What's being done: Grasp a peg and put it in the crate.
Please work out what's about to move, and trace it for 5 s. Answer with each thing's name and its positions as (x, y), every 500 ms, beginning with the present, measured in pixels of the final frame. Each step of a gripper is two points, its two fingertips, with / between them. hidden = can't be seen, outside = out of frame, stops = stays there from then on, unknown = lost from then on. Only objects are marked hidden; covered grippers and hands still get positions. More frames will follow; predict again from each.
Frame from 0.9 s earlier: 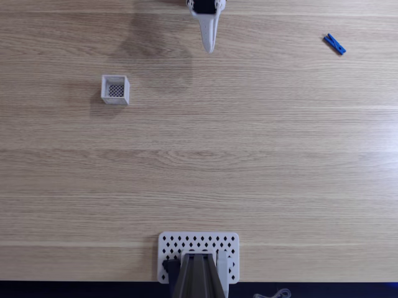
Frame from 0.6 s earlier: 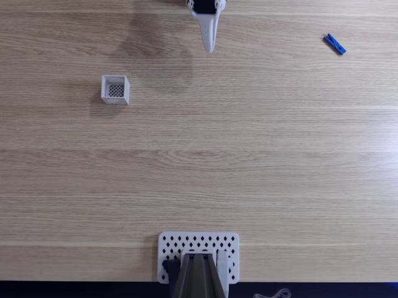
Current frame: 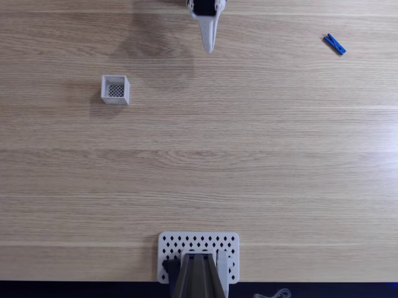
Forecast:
blue clothes peg: (335, 44) (335, 44) (335, 44) (335, 44) (335, 44) (335, 44) (335, 44) (334, 45) (334, 57) (312, 75) (213, 82)
gripper: (213, 49)/(213, 49) (216, 59)/(216, 59) (301, 52)/(301, 52) (317, 4)/(317, 4) (331, 29)/(341, 20) (328, 42)/(338, 33) (327, 43)/(338, 33) (327, 42)/(329, 40) (335, 44)/(337, 42) (311, 73)/(314, 71) (211, 77)/(215, 77)

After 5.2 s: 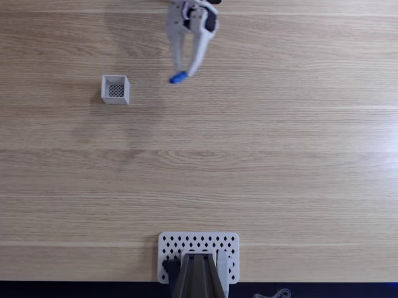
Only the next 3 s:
blue clothes peg: (178, 78) (137, 65) (119, 71) (103, 82) (116, 92) stops
gripper: (187, 73)/(190, 73) (149, 63)/(151, 64) (127, 70)/(129, 71) (112, 77)/(114, 79) (121, 84)/(126, 87) (121, 81)/(121, 81) (183, 70)/(183, 70)

